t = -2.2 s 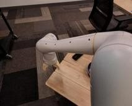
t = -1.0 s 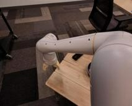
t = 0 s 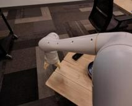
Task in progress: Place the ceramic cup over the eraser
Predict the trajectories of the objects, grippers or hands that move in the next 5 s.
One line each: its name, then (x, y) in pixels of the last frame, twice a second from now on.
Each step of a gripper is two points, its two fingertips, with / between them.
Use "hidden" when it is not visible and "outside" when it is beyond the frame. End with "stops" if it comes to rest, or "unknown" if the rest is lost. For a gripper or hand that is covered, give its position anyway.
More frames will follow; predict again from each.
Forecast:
robot's right gripper: (47, 68)/(60, 67) (54, 61)/(67, 61) (63, 54)/(74, 55) (63, 53)/(74, 55) (72, 50)/(81, 55) (74, 50)/(83, 55) (74, 50)/(83, 55) (74, 50)/(83, 55) (76, 49)/(83, 55) (74, 48)/(82, 54) (75, 50)/(83, 55)

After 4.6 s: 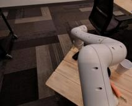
black eraser: (78, 55) (78, 55) (78, 55) hidden hidden hidden hidden hidden (73, 61) (74, 57) hidden
robot's right gripper: (74, 49)/(82, 54) (75, 50)/(83, 55) (76, 52)/(82, 56) (78, 55)/(78, 55) (77, 53)/(78, 54) (77, 50)/(77, 50) (82, 52)/(83, 52) (87, 57)/(88, 57) (76, 60)/(77, 61) (73, 52)/(73, 53) (79, 51)/(80, 51)

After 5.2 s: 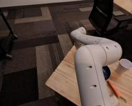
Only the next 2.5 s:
black eraser: hidden hidden hidden (74, 59) (75, 55) (75, 53)
robot's right gripper: (81, 52)/(82, 52) (87, 56)/(87, 56) (80, 60)/(81, 60) (73, 55)/(73, 55) (75, 50)/(77, 51) (71, 48)/(81, 53)

